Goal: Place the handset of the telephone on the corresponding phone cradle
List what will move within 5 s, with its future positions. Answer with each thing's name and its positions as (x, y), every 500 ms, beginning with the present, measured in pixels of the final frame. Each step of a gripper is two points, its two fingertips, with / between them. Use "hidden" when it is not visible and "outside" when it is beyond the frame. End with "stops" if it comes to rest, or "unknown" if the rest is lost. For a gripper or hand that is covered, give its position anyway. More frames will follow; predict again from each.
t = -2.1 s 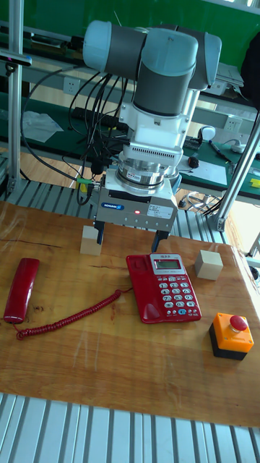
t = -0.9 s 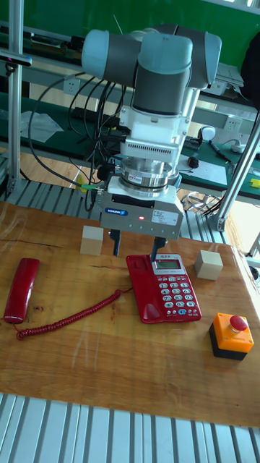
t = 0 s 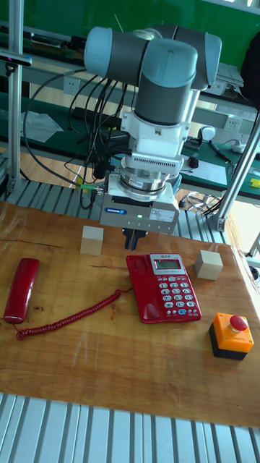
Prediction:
robot gripper: (127, 249)/(133, 250) (129, 248)/(135, 249) (130, 247)/(137, 248) (129, 248)/(135, 249) (127, 248)/(133, 249) (114, 256)/(121, 257) (51, 249)/(57, 250) (0, 247)/(4, 248) (0, 264)/(0, 265) (1, 252)/(4, 253) (3, 237)/(10, 239)

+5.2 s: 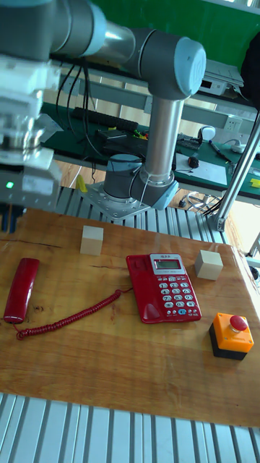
robot gripper: (4, 231)/(12, 233) (16, 229)/(23, 231) (19, 264)/(26, 265) (22, 299)/(29, 300) (22, 320)/(29, 321) (16, 319)/(23, 321) (15, 324)/(22, 325) (18, 334)/(25, 335) (10, 367)/(17, 368) (6, 343)/(20, 345) (2, 319)/(23, 322)

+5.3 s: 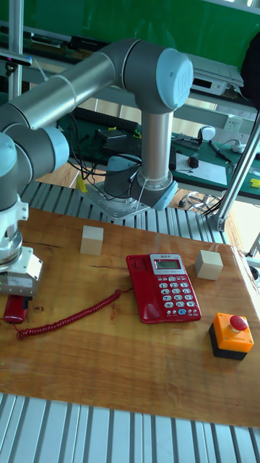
robot gripper: (0, 304)/(25, 308) (0, 304)/(27, 313) (0, 306)/(29, 314) (0, 307)/(31, 317) (0, 307)/(30, 316) (0, 306)/(26, 315) (1, 307)/(27, 313) (3, 308)/(28, 312) (3, 309)/(30, 311) (1, 308)/(35, 311) (0, 307)/(32, 312)

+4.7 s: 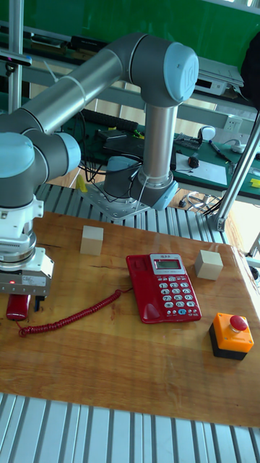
robot gripper: (0, 308)/(37, 311) (0, 306)/(28, 312) (2, 307)/(26, 312) (6, 309)/(28, 312) (6, 310)/(31, 312) (3, 311)/(34, 313) (1, 312)/(36, 314) (0, 311)/(36, 314) (0, 304)/(38, 306) (0, 294)/(41, 294) (2, 287)/(42, 287)

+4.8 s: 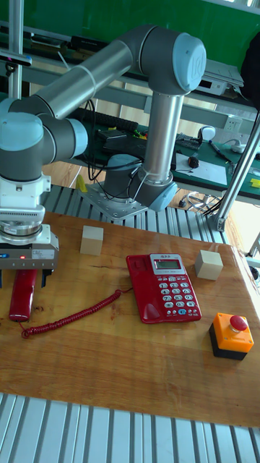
robot gripper: (0, 288)/(43, 287) (4, 287)/(41, 287) (7, 286)/(39, 288) (7, 287)/(38, 290) (5, 289)/(37, 291) (3, 291)/(38, 294) (0, 294)/(41, 297) (2, 294)/(39, 297) (3, 294)/(37, 296) (4, 291)/(37, 293) (4, 285)/(41, 285)

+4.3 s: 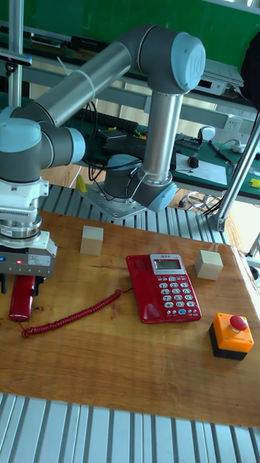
robot gripper: (4, 293)/(36, 296) (4, 288)/(40, 288) (4, 282)/(44, 281) (4, 281)/(43, 280) (5, 283)/(38, 284) (7, 284)/(38, 286) (9, 282)/(40, 283) (9, 280)/(41, 280) (8, 280)/(39, 280) (9, 280)/(38, 281) (10, 280)/(36, 281)

